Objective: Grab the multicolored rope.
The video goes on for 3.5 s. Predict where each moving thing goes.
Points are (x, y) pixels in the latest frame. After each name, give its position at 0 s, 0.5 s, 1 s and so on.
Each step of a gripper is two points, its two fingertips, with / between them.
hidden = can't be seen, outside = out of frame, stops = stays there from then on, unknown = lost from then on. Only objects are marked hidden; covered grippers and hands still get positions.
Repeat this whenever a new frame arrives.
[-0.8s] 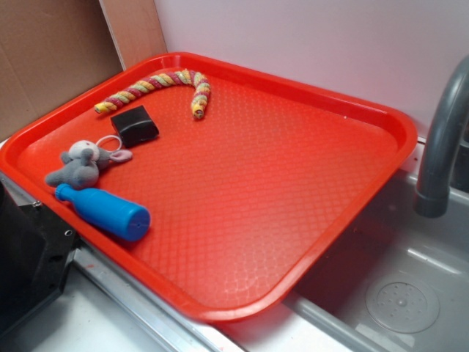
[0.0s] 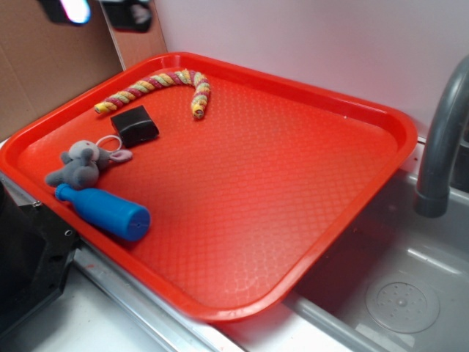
multicolored rope: (161, 84) (161, 84) (161, 84) (161, 84) (161, 84) (158, 86) (146, 88) (143, 87)
robot's right gripper: (82, 24)/(132, 29) (142, 64)/(193, 60) (151, 74)/(200, 70) (166, 86)/(214, 81) (177, 101)/(222, 96) (187, 100)/(221, 96) (178, 98)/(196, 95) (150, 73)/(168, 69)

